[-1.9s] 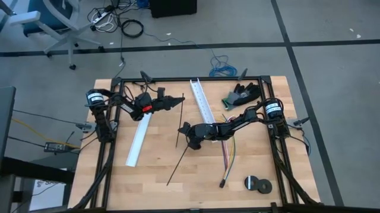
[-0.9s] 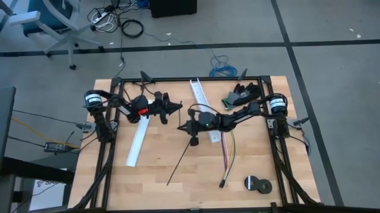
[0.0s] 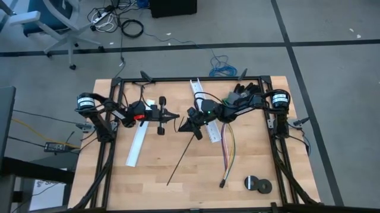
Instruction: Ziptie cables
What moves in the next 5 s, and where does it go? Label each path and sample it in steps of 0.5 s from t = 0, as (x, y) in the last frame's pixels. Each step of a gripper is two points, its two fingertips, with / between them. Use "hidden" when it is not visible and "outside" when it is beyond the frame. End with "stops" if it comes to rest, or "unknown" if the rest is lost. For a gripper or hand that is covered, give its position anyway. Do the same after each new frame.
black zip tie: (178, 124) (179, 124) (179, 124) (172, 129) (175, 124) (176, 121) (176, 120) (176, 119) (178, 118) stops
robot's left gripper: (179, 116)/(179, 116) (183, 116)/(183, 116) (184, 115)/(184, 115) (186, 116)/(186, 116) (183, 105)/(183, 105) (181, 99)/(181, 99) (181, 98)/(181, 98) (181, 97)/(181, 97) (182, 97)/(182, 97) (183, 97)/(183, 97) (183, 104)/(183, 104)
robot's right gripper: (179, 130)/(179, 130) (180, 132)/(180, 132) (181, 131)/(181, 131) (183, 132)/(183, 132) (194, 123)/(194, 123) (182, 125)/(182, 125) (176, 130)/(175, 129) (177, 131)/(175, 130) (176, 132)/(175, 132) (176, 130)/(176, 130) (174, 128)/(174, 128)

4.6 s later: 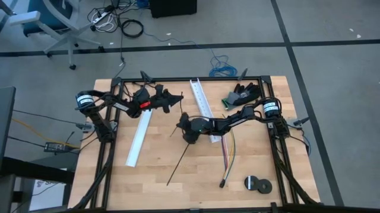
robot's left gripper: (183, 97)/(183, 97) (182, 106)/(182, 106) (177, 110)/(177, 110) (177, 110)/(177, 110) (175, 109)/(175, 109) (175, 108)/(175, 108) (175, 108)/(175, 108) (176, 106)/(176, 107) (177, 106)/(177, 106) (177, 105)/(177, 105) (176, 103)/(176, 103)
robot's right gripper: (176, 129)/(176, 129) (174, 127)/(174, 127) (175, 127)/(175, 127) (175, 125)/(175, 125) (177, 122)/(177, 122) (179, 122)/(179, 122) (179, 121)/(179, 121) (179, 121)/(179, 121) (180, 123)/(180, 123) (179, 120)/(179, 120) (179, 118)/(179, 118)

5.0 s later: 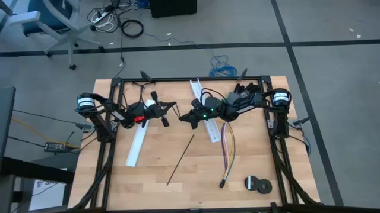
black zip tie: (177, 112) (177, 111) (177, 112) (177, 112) (177, 113) (178, 115) (179, 117) (180, 119) (180, 120) (181, 122) (177, 125)
robot's left gripper: (176, 103)/(176, 103) (176, 102)/(176, 102) (175, 102)/(175, 102) (175, 103)/(175, 103) (176, 104)/(176, 104) (177, 108)/(177, 108) (178, 113)/(178, 113) (179, 115)/(179, 115) (182, 117)/(182, 117) stops

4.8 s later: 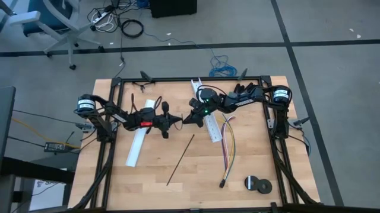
black zip tie: (179, 124) (175, 127) (172, 128) (178, 128) (180, 128) (180, 129) (179, 128) (180, 128) (181, 128) (182, 127) (182, 125)
white perforated rail: (207, 111) (212, 110) (216, 110) stops
robot's left gripper: (181, 119)/(181, 119) (179, 122)/(179, 122) (173, 124)/(173, 124) (180, 123)/(180, 123) (182, 126)/(182, 127) (182, 125)/(182, 125) (181, 125)/(181, 125) (181, 124)/(181, 124) stops
robot's right gripper: (183, 123)/(183, 122) (191, 123)/(191, 121) (202, 120)/(202, 118) (192, 115)/(193, 111) (181, 118)/(181, 115) (182, 120)/(181, 118) (182, 122)/(182, 119) (182, 120)/(181, 118) (182, 121)/(182, 120) (182, 111)/(182, 111) (184, 113)/(184, 112)

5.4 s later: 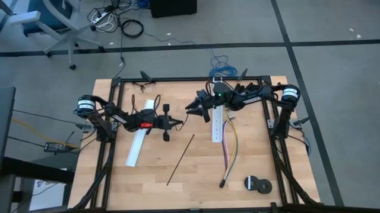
black zip tie: (182, 124) (177, 118) (173, 112) (170, 109) stops
black zip tie: (180, 159) (180, 159) (180, 159) (180, 159) (180, 159) (180, 159) (180, 159) (180, 159) (180, 159) (180, 159) (171, 138)
robot's left gripper: (183, 122)/(183, 122) (177, 113)/(178, 113) (169, 107)/(171, 109) (176, 105)/(180, 109) (185, 118)/(187, 126) (187, 129)/(188, 136) (192, 135)/(195, 140) (194, 133)/(198, 138) (193, 136)/(196, 140) (194, 133)/(197, 137) (196, 135)/(198, 137)
robot's right gripper: (187, 112)/(186, 108) (194, 103)/(192, 100) (198, 114)/(196, 111) (199, 123)/(196, 120) (202, 137)/(201, 133) (214, 147)/(214, 142) (226, 155)/(227, 150) (228, 159)/(229, 154) stops

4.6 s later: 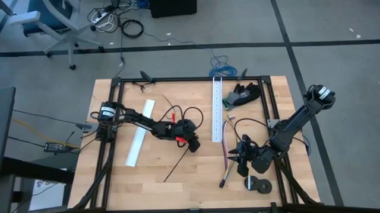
black zip tie: (180, 159) (169, 133) (172, 143) (172, 143) (172, 143) (172, 143) (177, 131) (178, 131) (178, 131) (178, 132) (180, 133)
robot's left gripper: (196, 134)/(198, 138) (196, 137)/(197, 138) (205, 141)/(205, 141) (200, 141)/(200, 142) (198, 139)/(198, 145) (198, 139)/(199, 144) (199, 142)/(199, 142) (201, 142)/(201, 143) (200, 139)/(200, 143) (201, 141)/(201, 144) (206, 144)/(206, 144)
robot's right gripper: (228, 158)/(228, 153) (228, 158)/(228, 154) (224, 154)/(225, 149) (219, 155)/(219, 151) stops

